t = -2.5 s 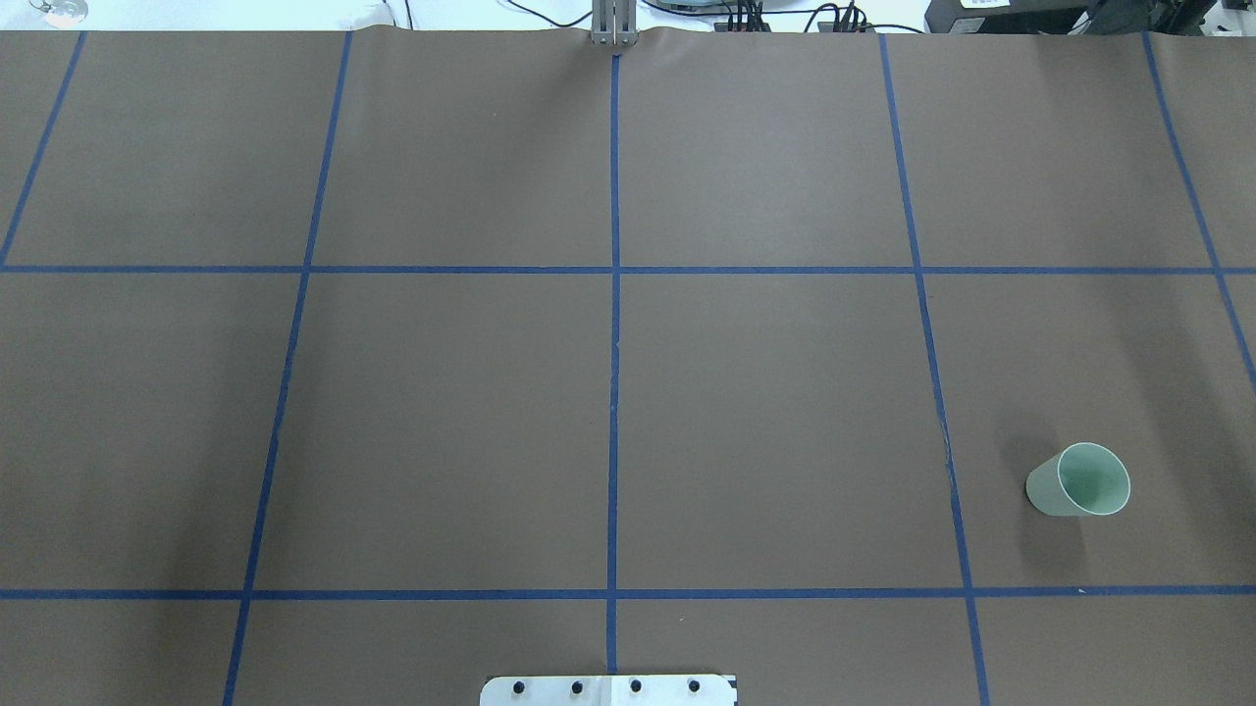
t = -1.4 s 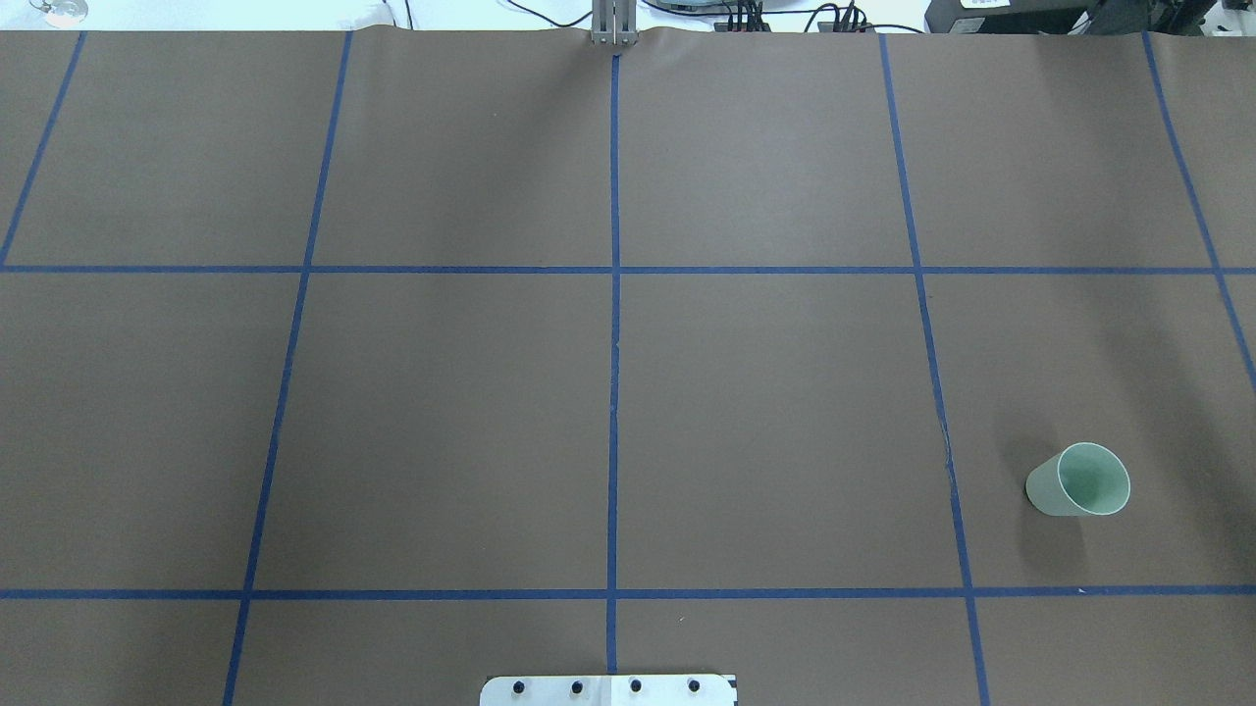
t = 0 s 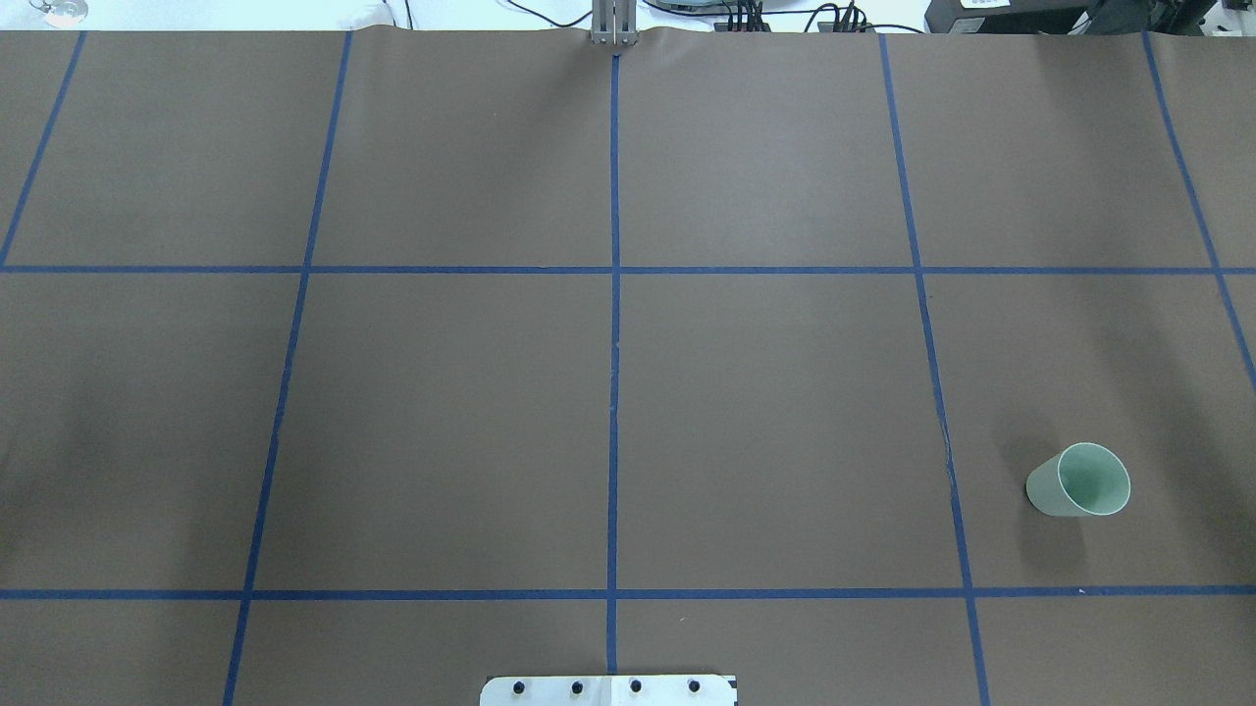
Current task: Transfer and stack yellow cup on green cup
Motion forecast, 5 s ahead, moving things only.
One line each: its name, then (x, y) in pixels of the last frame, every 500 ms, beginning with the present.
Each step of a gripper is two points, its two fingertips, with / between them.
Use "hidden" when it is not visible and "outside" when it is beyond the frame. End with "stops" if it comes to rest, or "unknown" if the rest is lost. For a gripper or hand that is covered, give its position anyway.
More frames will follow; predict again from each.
robot's right gripper: outside outside outside (1149, 261)/(1205, 236) (1069, 246)/(1119, 215) (1036, 230)/(1084, 195) (998, 231)/(1046, 195) (984, 234)/(1033, 199) (981, 232)/(1031, 198) (973, 227)/(1027, 195) (970, 224)/(1025, 193)

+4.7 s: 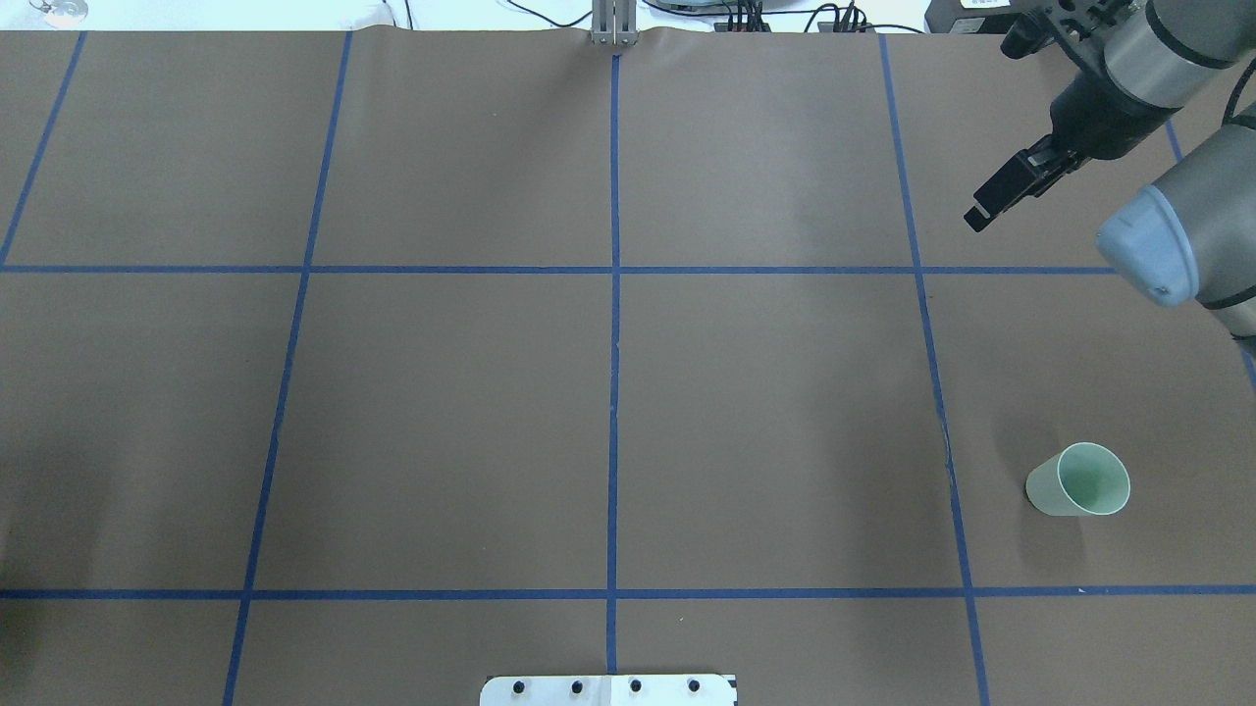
yellow cup: hidden hidden hidden (6, 69) (135, 121) (338, 212) (501, 299) (591, 351) (623, 357) stops
robot's left gripper: outside outside outside outside (163, 101)/(208, 122) (346, 191)/(381, 220) (519, 279)/(555, 311) (592, 332)/(630, 365) (622, 334)/(662, 367) stops
robot's right gripper: (972, 226)/(1026, 194) (967, 222)/(1022, 192) (953, 213)/(1011, 186) (934, 205)/(994, 181) (885, 182)/(953, 171) (799, 183)/(868, 181) (690, 203)/(760, 208) (643, 219)/(716, 230) (628, 246)/(699, 259) (632, 272)/(695, 285) (638, 285)/(696, 297)

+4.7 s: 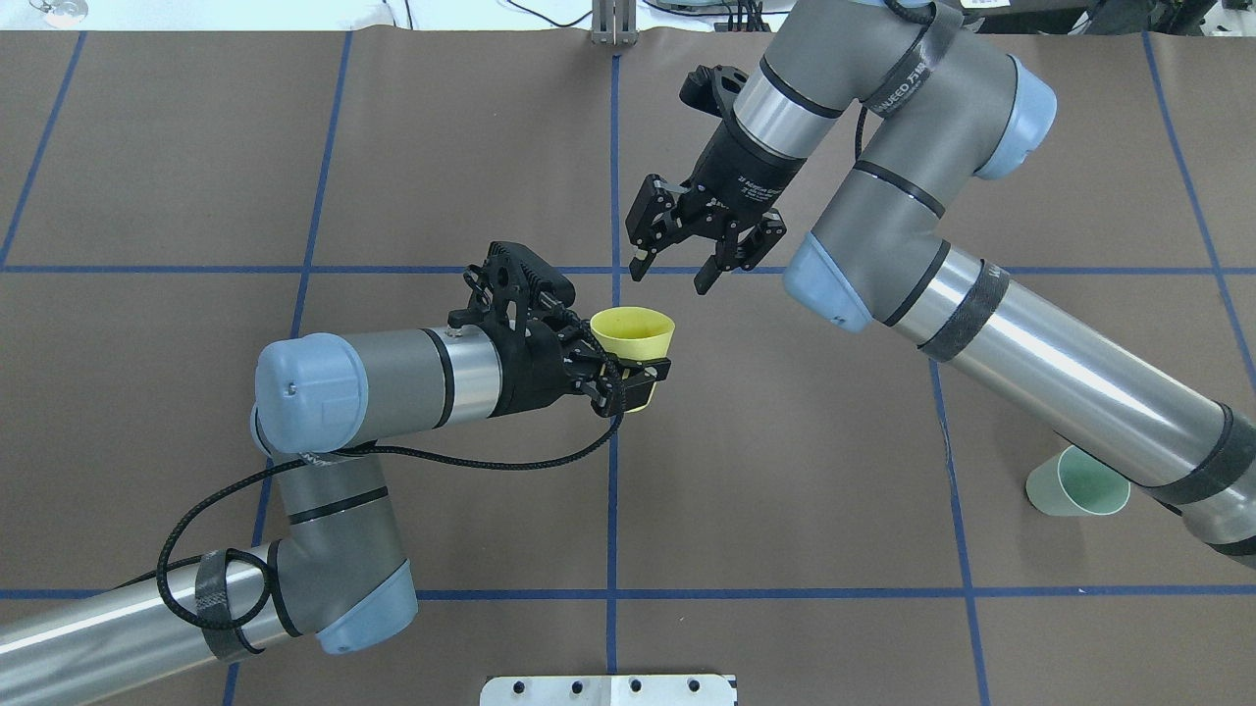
yellow cup: (630, 357) (630, 354) (628, 351) (629, 349) (630, 347) (636, 347) (661, 321) (730, 235) (867, 163) (993, 213) (1090, 326)
robot's left gripper: (627, 334)/(668, 367) (626, 331)/(667, 364) (624, 327)/(665, 360) (625, 326)/(665, 359) (624, 324)/(665, 357) (622, 322)/(668, 357) (609, 311)/(667, 352) (579, 298)/(638, 334) (467, 259)/(530, 289) (272, 208)/(341, 233) (115, 198)/(183, 230)
robot's right gripper: (636, 277)/(695, 289) (638, 292)/(696, 304) (637, 315)/(692, 324) (634, 333)/(681, 341) (653, 341)/(661, 342) (661, 344)/(667, 344) (677, 329)/(682, 329) (749, 233)/(753, 234) (894, 152)/(898, 152) (1015, 202)/(1019, 202) (1128, 317)/(1132, 316)

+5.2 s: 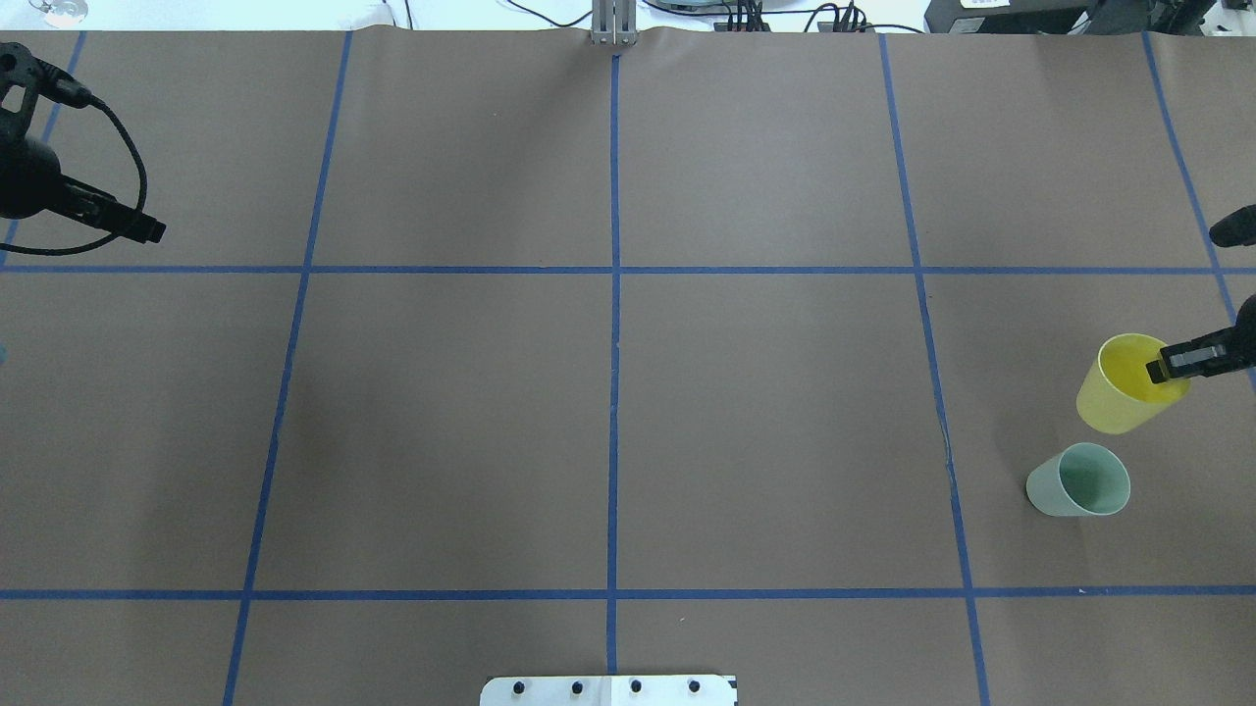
yellow cup: (1128, 382) (1116, 429) (1117, 444) (1114, 457) (1091, 477) stops
robot's left gripper: (94, 202)/(163, 234) (72, 200)/(140, 233) (67, 199)/(137, 232) (67, 199)/(136, 232) (63, 198)/(133, 231) outside/(37, 205) outside outside outside outside outside
robot's right gripper: (1152, 369)/(1156, 368) (1141, 421)/(1145, 420) (1137, 439)/(1141, 438) (1141, 443)/(1145, 442) (1121, 451)/(1170, 439) (1150, 428)/(1227, 410) outside outside outside outside outside

